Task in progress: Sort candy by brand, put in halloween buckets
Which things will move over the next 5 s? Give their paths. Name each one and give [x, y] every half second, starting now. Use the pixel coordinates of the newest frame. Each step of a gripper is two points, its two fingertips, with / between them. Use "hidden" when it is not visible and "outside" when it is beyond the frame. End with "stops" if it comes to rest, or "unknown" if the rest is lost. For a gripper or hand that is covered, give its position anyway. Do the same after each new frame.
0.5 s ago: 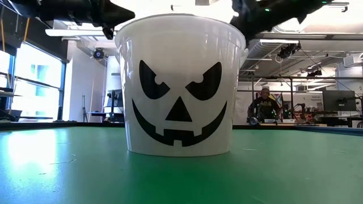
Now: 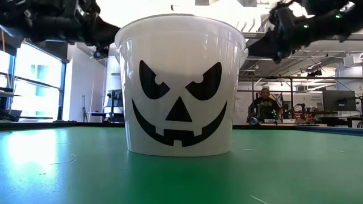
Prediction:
robot's left gripper: [128, 27]/[128, 27] [113, 32]/[113, 32] [95, 34]/[95, 34] [97, 50]/[97, 50] [98, 57]/[98, 57] [100, 70]/[100, 70] stops
robot's right gripper: [242, 53]/[242, 53] [263, 58]/[263, 58] [274, 57]/[274, 57] [277, 60]/[277, 60] [276, 65]/[276, 65] stops

